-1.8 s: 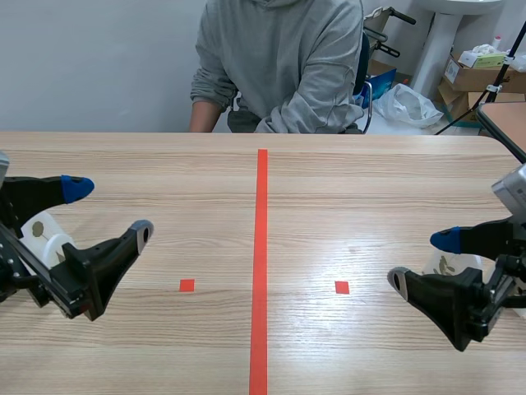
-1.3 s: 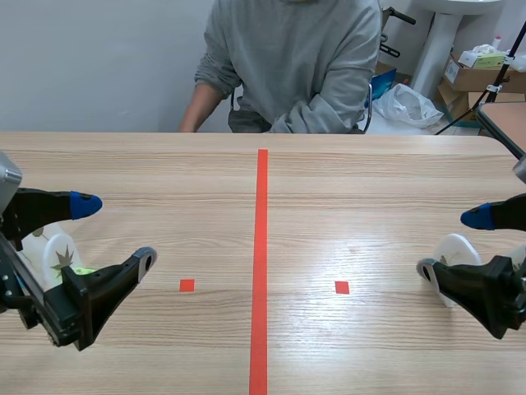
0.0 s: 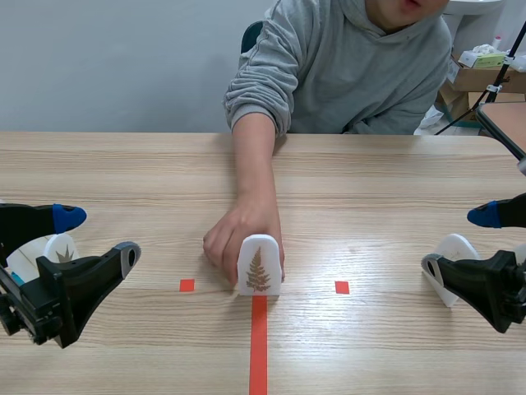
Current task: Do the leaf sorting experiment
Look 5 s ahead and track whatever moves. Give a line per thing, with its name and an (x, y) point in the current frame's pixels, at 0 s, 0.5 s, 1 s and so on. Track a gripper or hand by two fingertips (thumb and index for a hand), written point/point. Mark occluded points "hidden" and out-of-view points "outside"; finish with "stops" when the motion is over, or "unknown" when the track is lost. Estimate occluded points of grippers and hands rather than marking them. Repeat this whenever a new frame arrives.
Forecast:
human hand: (283, 279)/(241, 281) (279, 91)/(275, 109) outside outside outside outside outside outside outside outside outside
robot's right gripper: (432, 253)/(476, 214) (431, 253)/(476, 215) (429, 254)/(474, 216) (430, 260)/(475, 222) (430, 260)/(475, 222) (430, 260)/(475, 222) (429, 242)/(475, 204) (406, 205)/(448, 163) (353, 244)/(381, 192) (279, 276)/(297, 216) (259, 293)/(275, 231)

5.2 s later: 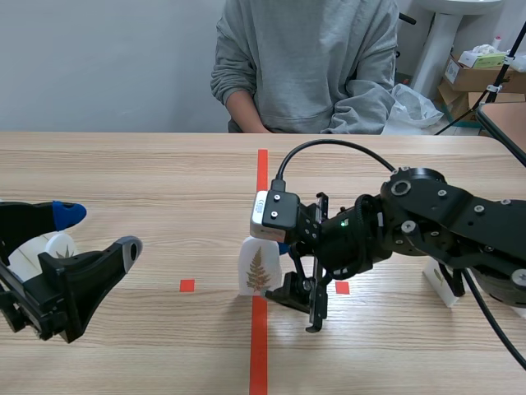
white stand with brown fern print: (260, 266) (262, 260) (257, 253) (291, 201) (351, 183) (409, 207) (432, 214) (430, 219) (424, 223) stops
white stand with green leaf sprig print: (452, 270) (452, 270) (452, 270) (452, 270) (452, 270) (452, 270) (462, 273) stops
robot's right gripper: (265, 281)/(273, 246) (270, 258)/(271, 254) (270, 258)/(270, 254) (289, 203)/(291, 200) (378, 175)/(381, 174) (414, 211)/(418, 210) (436, 219)/(439, 219) (436, 221)/(440, 221) (419, 227)/(457, 226) (420, 222)/(467, 220) (435, 156)/(483, 143)

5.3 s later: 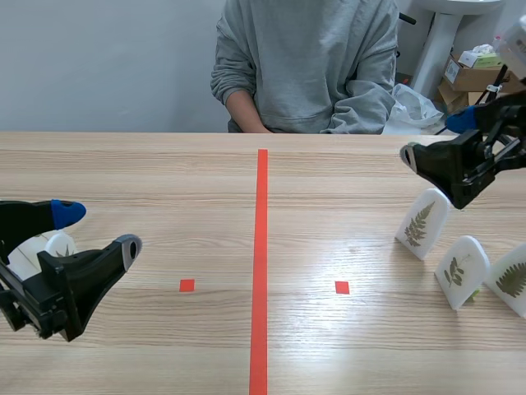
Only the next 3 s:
robot's right gripper: (412, 145)/(456, 120) (341, 206)/(374, 172) (339, 229)/(376, 199) (366, 223)/(404, 202) (414, 239)/(452, 221) (417, 254)/(452, 234) (417, 254)/(452, 234)

